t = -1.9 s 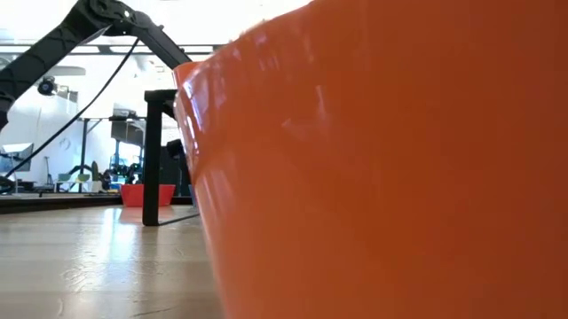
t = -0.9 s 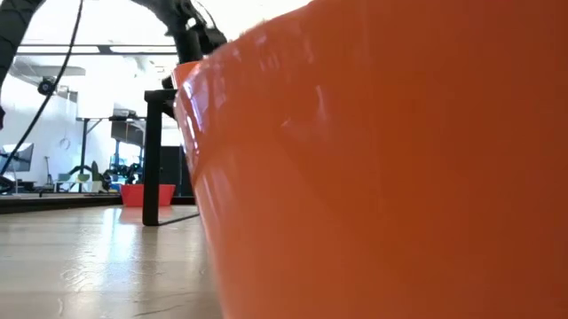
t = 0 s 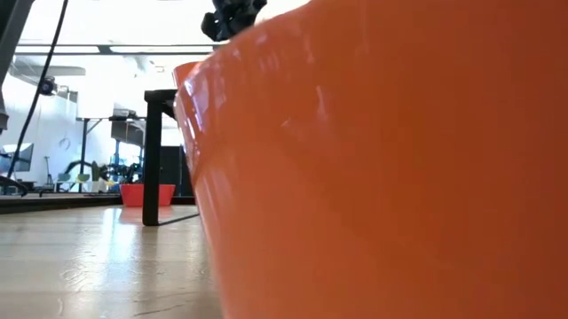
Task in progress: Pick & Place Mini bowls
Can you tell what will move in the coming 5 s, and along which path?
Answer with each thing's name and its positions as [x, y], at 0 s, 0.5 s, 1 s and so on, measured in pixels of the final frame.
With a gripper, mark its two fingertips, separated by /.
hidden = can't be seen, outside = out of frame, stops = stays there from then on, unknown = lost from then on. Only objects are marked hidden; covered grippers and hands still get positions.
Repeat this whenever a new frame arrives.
robot's left gripper: [252, 47]/[252, 47] [274, 60]/[274, 59] [280, 50]/[280, 50] [282, 56]/[282, 56] [282, 60]/[282, 60] [284, 63]/[285, 62] [279, 68]/[282, 62] [282, 56]/[286, 47] [285, 43]/[289, 34] [296, 32]/[296, 31] [297, 44]/[297, 44]

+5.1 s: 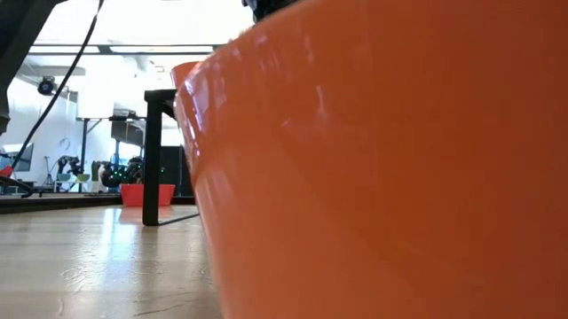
robot's left gripper: [298, 44]/[298, 44] [298, 45]/[298, 45] [302, 42]/[302, 42] [310, 55]/[310, 55] [309, 49]/[309, 49] [290, 13]/[290, 13] outside [198, 4]/[198, 4] outside outside outside

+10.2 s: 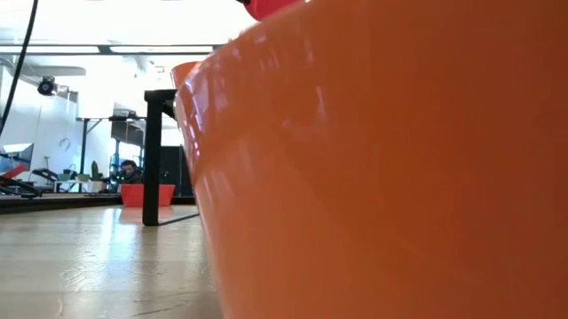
pinkish-red mini bowl: [274, 4] [284, 3] [293, 1] [301, 2] [310, 4] [318, 4] hidden hidden hidden hidden hidden
robot's right gripper: outside outside outside outside outside outside [374, 2]/[374, 3] [381, 44]/[381, 45] [374, 74]/[374, 74] [379, 84]/[379, 85] [379, 83]/[379, 84]

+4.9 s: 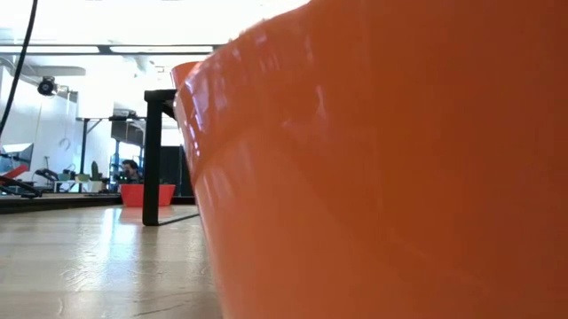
robot's left gripper: outside outside outside outside outside outside outside outside [191, 46]/[199, 43] [164, 92]/[172, 91] [162, 133]/[170, 133]
robot's right gripper: [379, 84]/[379, 84] [380, 82]/[380, 82] [379, 81]/[379, 81] [375, 68]/[373, 77] [367, 61]/[366, 65] [370, 71]/[370, 71] [361, 48]/[361, 48] outside outside outside outside

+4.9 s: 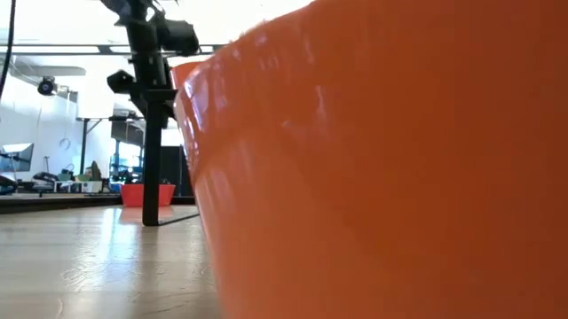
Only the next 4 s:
red mini bowl: [147, 195] [147, 195] [147, 195] [142, 180] [169, 111] [213, 71] [253, 44] [262, 29] [262, 26]
robot's left gripper: [158, 125]/[165, 125] [170, 163]/[177, 163] [163, 189]/[170, 190] [162, 182]/[162, 183] [181, 99]/[181, 99] [219, 45]/[219, 45] [241, 51]/[241, 51] [249, 36]/[249, 36] [250, 29]/[250, 29]
robot's right gripper: outside outside outside outside outside outside outside [284, 4]/[289, 10] [269, 19]/[275, 24]

